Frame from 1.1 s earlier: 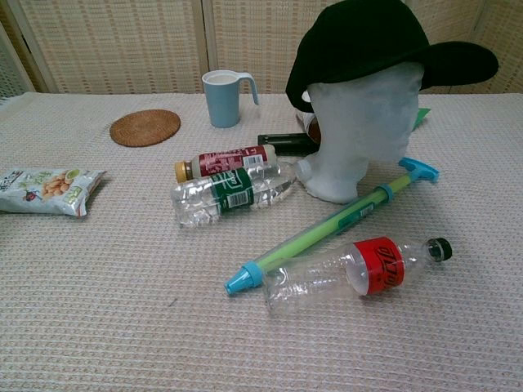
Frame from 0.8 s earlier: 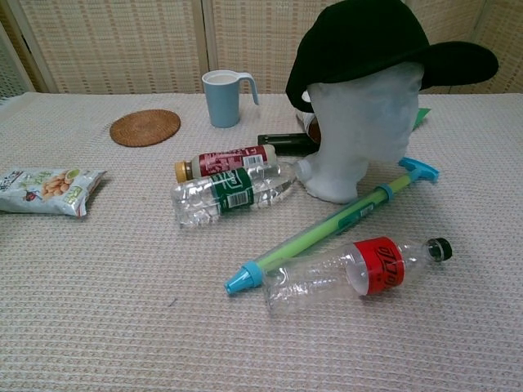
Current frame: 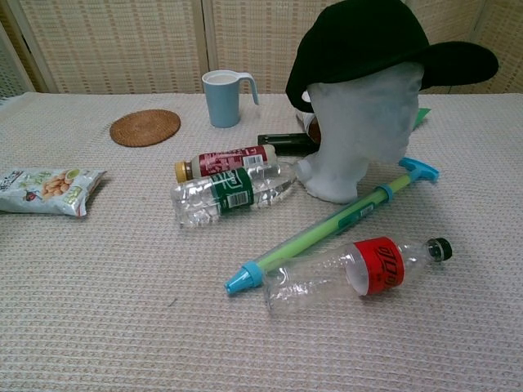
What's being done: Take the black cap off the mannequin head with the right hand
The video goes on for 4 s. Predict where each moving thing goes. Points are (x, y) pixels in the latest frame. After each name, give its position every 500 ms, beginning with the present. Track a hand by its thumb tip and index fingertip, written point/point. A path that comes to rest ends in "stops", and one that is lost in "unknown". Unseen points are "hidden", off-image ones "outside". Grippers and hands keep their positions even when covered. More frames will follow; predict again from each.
black baseball cap: (378, 48) (378, 48) (381, 52) (384, 34) (403, 7) (473, 40) (475, 105) (466, 136) (466, 138)
right robot hand: outside (480, 79)/(454, 19) (462, 82)/(430, 56) (431, 38)/(413, 10) outside outside outside (500, 181)/(519, 151) outside

